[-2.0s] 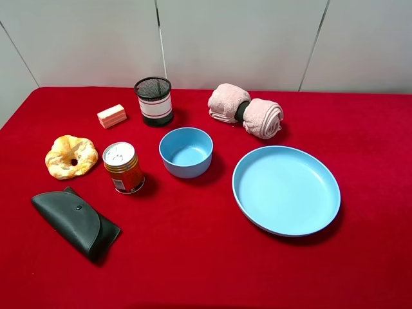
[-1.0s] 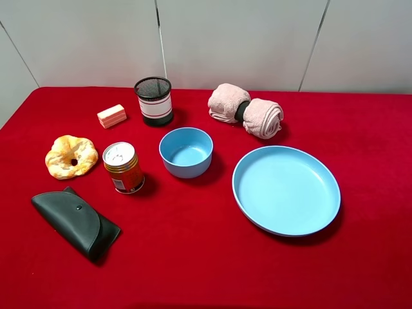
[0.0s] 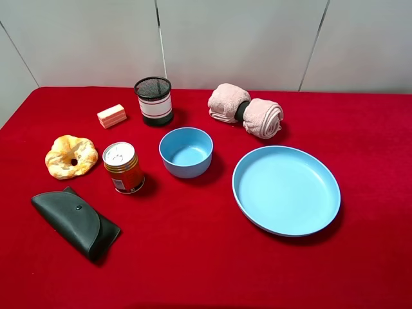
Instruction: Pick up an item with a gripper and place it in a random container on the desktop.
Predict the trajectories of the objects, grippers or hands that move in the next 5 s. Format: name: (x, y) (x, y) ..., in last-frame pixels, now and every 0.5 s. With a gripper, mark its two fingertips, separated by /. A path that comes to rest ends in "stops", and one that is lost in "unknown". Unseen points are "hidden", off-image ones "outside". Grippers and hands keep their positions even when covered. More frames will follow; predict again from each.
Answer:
black robot gripper: outside (378, 88)/(399, 72) (335, 76)/(374, 56) (293, 78)/(328, 57) (260, 86)/(290, 66) (239, 104)/(266, 86) (233, 110)/(257, 93) (230, 121)/(252, 102) (229, 123)/(251, 105) (234, 120)/(247, 107) (236, 118)/(248, 106)

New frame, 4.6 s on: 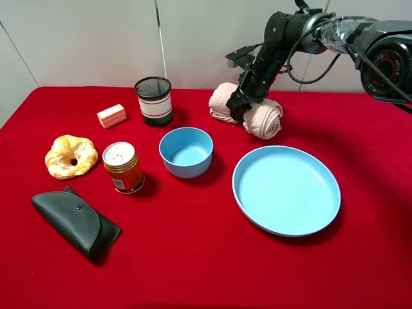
rolled pink towel with black band: (245, 111) (247, 109) (250, 98) (256, 92) (261, 83) (266, 73) (282, 93) (294, 119) (302, 150) (299, 169) (294, 180)
black robot gripper: (234, 119)/(247, 108) (236, 118)/(249, 105) (239, 107)/(251, 95) (245, 102)/(257, 90) (248, 94)/(261, 81) (252, 83)/(266, 70) (266, 105)/(281, 89) (277, 131)/(293, 113) (283, 160)/(300, 142) (281, 177)/(297, 160) (275, 184)/(300, 168)

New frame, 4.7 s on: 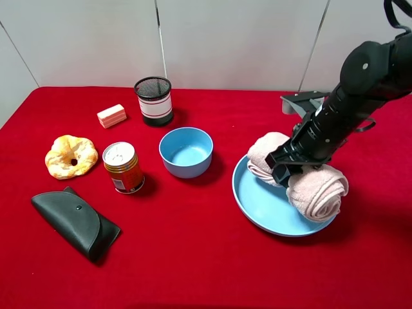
rolled pink towel with black band: (297, 177) (292, 181) (289, 184) stops
black robot gripper: (280, 184)/(296, 167) (272, 185)/(303, 169) (267, 185)/(307, 170) (270, 180)/(312, 164) (283, 176)/(327, 158) (305, 184)/(357, 162) (331, 195)/(395, 168) outside outside outside outside

